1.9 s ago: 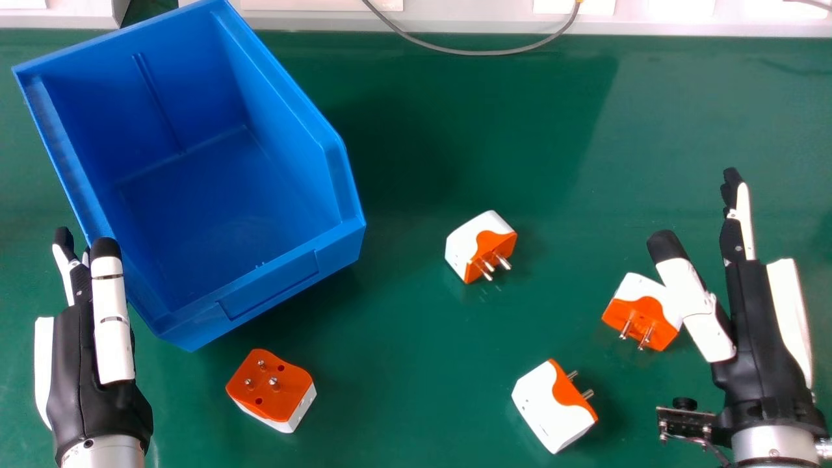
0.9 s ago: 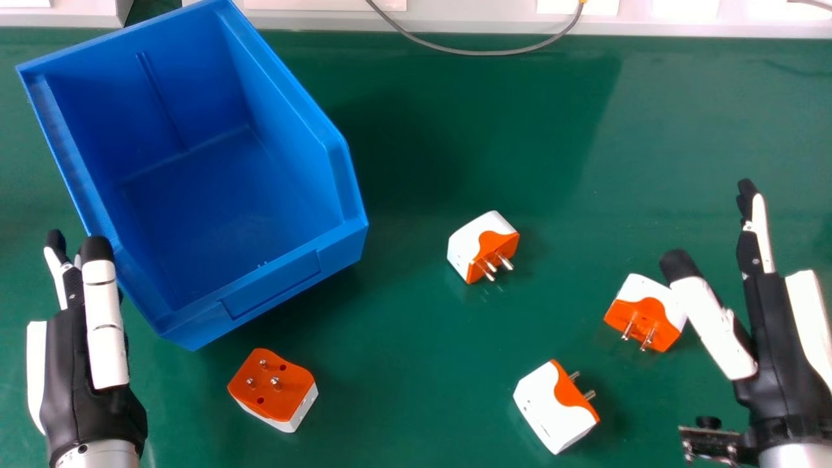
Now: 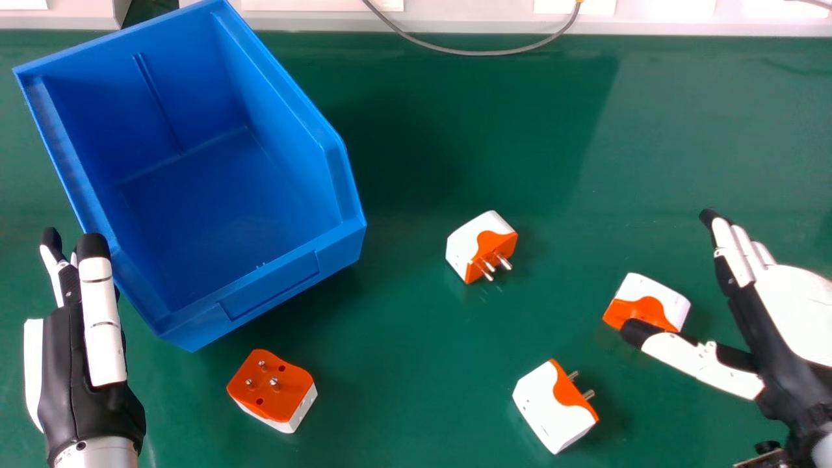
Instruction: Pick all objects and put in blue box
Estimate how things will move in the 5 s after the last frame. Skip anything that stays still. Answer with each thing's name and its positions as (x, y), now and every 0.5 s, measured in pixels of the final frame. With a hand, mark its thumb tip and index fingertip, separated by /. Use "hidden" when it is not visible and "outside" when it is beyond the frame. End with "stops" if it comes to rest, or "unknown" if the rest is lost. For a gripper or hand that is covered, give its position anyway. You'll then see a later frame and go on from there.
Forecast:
white and orange plug adapter: (645, 312) (645, 312) (645, 312) (645, 312) (645, 312) (645, 312) (645, 312) (654, 290) (654, 292) (658, 295) (657, 275)
right robot hand: (628, 329)/(706, 214) (622, 338)/(697, 231) (616, 347)/(687, 248) (616, 360)/(683, 258) (620, 376)/(682, 263) (618, 368)/(672, 259) (619, 350)/(671, 246) (634, 329)/(673, 246) (642, 330)/(657, 260) (640, 334)/(662, 264) (632, 319)/(661, 243)

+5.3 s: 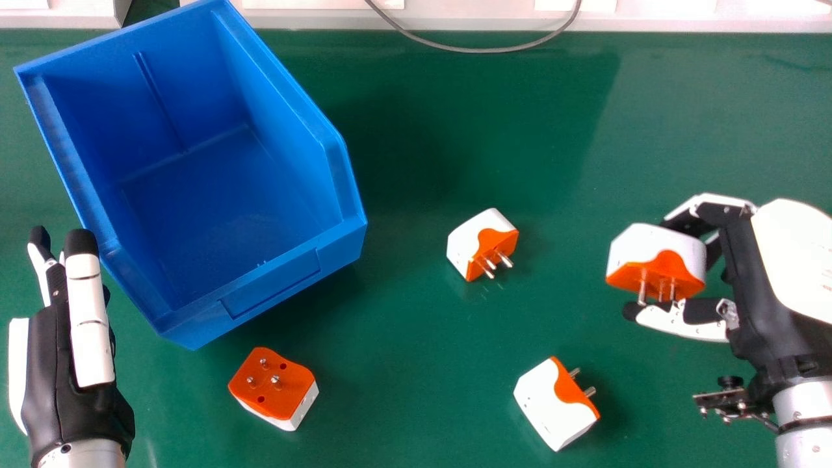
white and orange plug adapter: (657, 263) (524, 226) (394, 205) (264, 184) (205, 184) (213, 188) (216, 217) (183, 198) (162, 173) stops
left robot hand: (81, 235)/(39, 231) (85, 227)/(43, 225) (85, 231)/(42, 229) (85, 235)/(41, 234) (87, 232)/(45, 231) (92, 228)/(51, 229) (99, 227)/(58, 227) (101, 226)/(61, 226) (98, 224)/(57, 223) (92, 225)/(51, 224) (87, 227)/(47, 227)
right robot hand: (628, 311)/(660, 230) (501, 283)/(525, 181) (382, 265)/(386, 158) (264, 247)/(247, 136) (218, 242)/(186, 139) (233, 238)/(197, 147) (220, 247)/(184, 143) (165, 256)/(131, 87) (135, 284)/(108, 51) (274, 321)/(304, 83) (472, 362)/(572, 150)

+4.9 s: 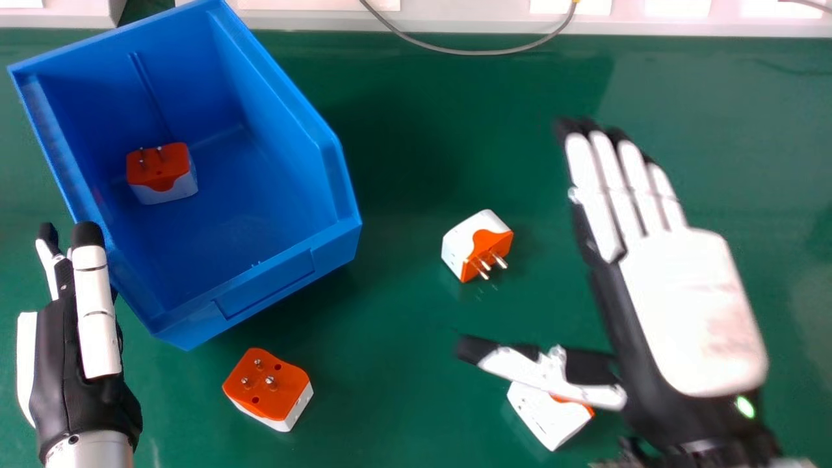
white and orange plug adapter: (554, 406) (554, 406) (554, 406) (554, 406) (551, 402) (551, 402) (550, 398) (549, 395) (535, 391) (520, 388) (450, 342)
left robot hand: (87, 227)/(47, 227) (88, 225)/(48, 225) (87, 225)/(47, 223) (83, 222)/(43, 221) (86, 221)/(46, 220) (86, 222)/(48, 221) (87, 218)/(50, 218) (88, 214)/(52, 216) stops
right robot hand: (462, 347)/(563, 126) (516, 420)/(608, 244) (517, 448)/(597, 302) (517, 467)/(581, 358) (515, 451)/(577, 350) (517, 437)/(577, 343) (527, 435)/(571, 355) (536, 433)/(566, 367) (525, 435)/(548, 358) (515, 437)/(530, 350) (451, 393)/(455, 302)

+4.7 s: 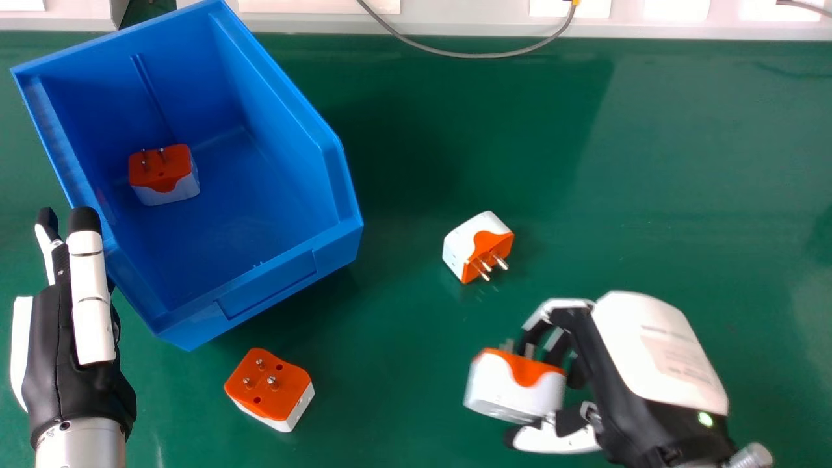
white and orange plug adapter: (162, 173) (162, 173) (162, 173) (169, 173) (195, 173) (188, 176) stops
white and orange plug adapter: (515, 386) (408, 312) (300, 238) (230, 184) (278, 191) (281, 219) (283, 241) stops
blue plastic bin: (192, 172) (192, 172) (192, 172) (202, 168) (239, 155) (230, 161) (222, 166) stops
right robot hand: (511, 438)/(523, 347) (412, 363)/(410, 272) (312, 289)/(297, 198) (248, 231)/(224, 143) (296, 229)/(278, 153) (232, 221)/(233, 88) (156, 213)/(181, 29) (73, 214)/(128, 0) (168, 250)/(222, 12) (356, 263)/(421, 69) (451, 266)/(522, 120)

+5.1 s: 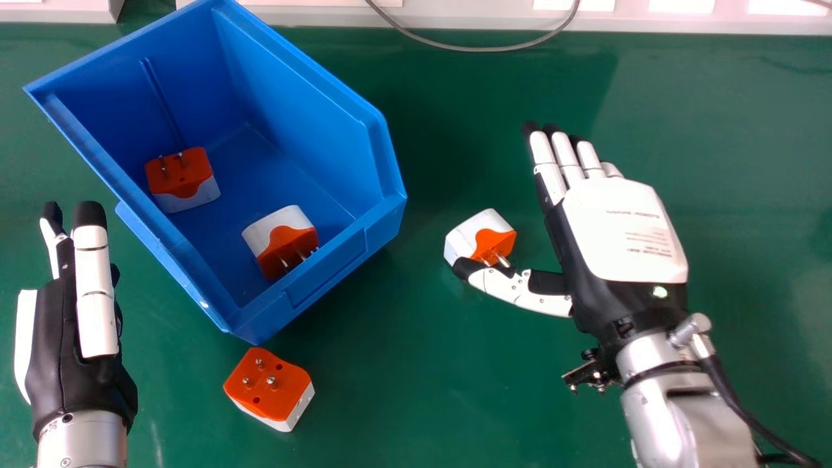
right robot hand: (458, 265)/(529, 129) (434, 268)/(497, 143) (435, 285)/(489, 190) (430, 282)/(480, 195) (425, 279)/(471, 200) (427, 275)/(470, 200) (431, 272)/(472, 197) (434, 268)/(473, 195) (440, 270)/(466, 197) (446, 273)/(459, 200) (441, 266)/(457, 186)

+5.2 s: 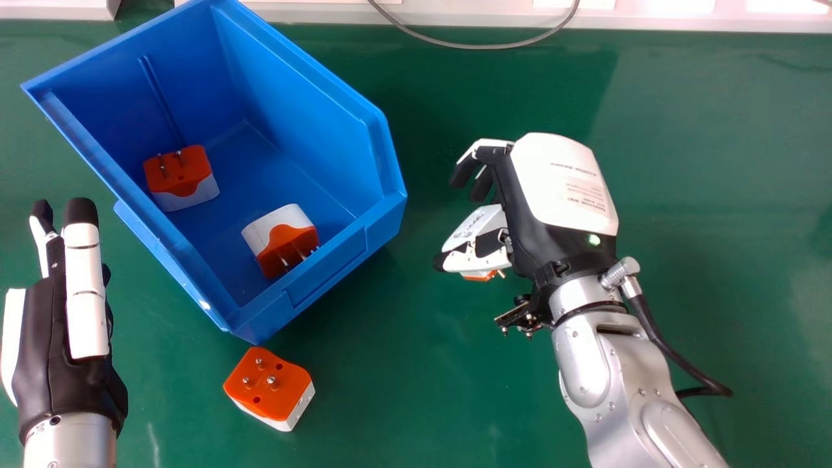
white and orange plug adapter: (478, 243) (461, 228) (443, 214) (360, 178) (261, 138) (291, 157) (225, 211) (191, 205) stops
left robot hand: (79, 203)/(42, 204) (80, 202)/(42, 204) (82, 202)/(43, 203) (84, 201)/(45, 203) (87, 200)/(48, 203) (88, 196)/(49, 200) (91, 191)/(52, 195) (98, 193)/(60, 197) (95, 198)/(57, 202) (96, 213)/(56, 214) (104, 220)/(61, 217)
right robot hand: (438, 263)/(456, 179) (419, 250)/(436, 159) (399, 238)/(416, 139) (314, 208)/(324, 101) (213, 174)/(214, 58) (251, 186)/(248, 96) (205, 209)/(181, 78) (126, 184)/(159, 0) (142, 246)/(194, 25) (274, 416)/(311, 167) (294, 467)/(276, 382)

